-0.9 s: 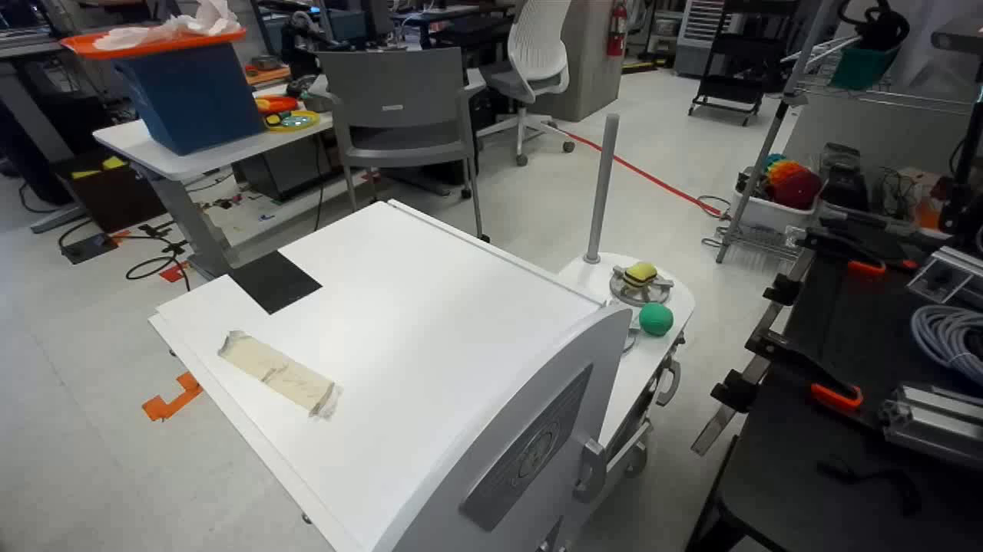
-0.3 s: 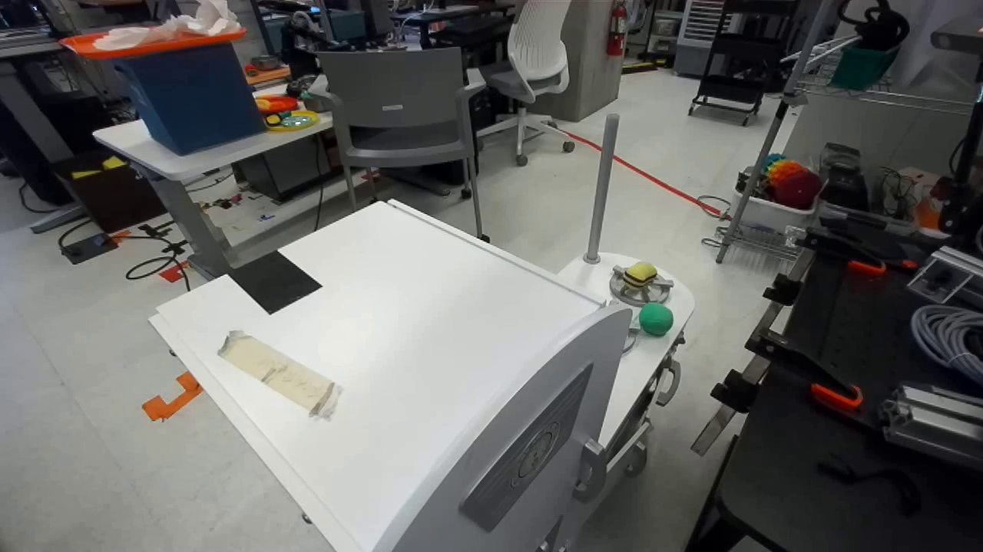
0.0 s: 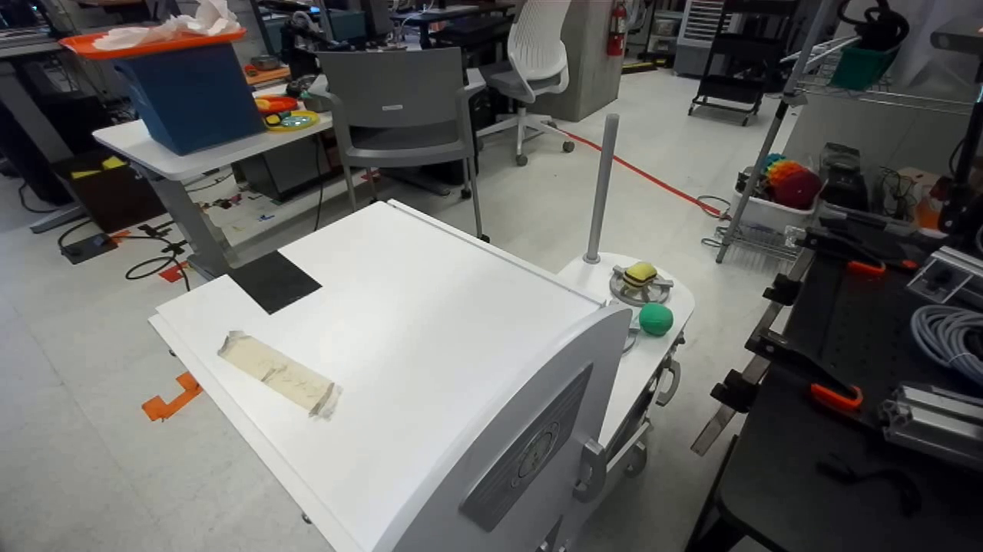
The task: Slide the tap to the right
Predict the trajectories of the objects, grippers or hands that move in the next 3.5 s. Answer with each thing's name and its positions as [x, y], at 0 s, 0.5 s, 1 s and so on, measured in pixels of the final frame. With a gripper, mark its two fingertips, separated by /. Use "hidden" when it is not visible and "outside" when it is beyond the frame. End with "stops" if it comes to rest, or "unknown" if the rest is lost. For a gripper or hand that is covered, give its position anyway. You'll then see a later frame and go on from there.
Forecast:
gripper: outside [729, 75]/[694, 125] [644, 183]/[611, 221] [580, 267]/[543, 298] [575, 300]/[540, 331] [569, 317]/[536, 350] [577, 293]/[543, 324] [610, 261]/[574, 289]

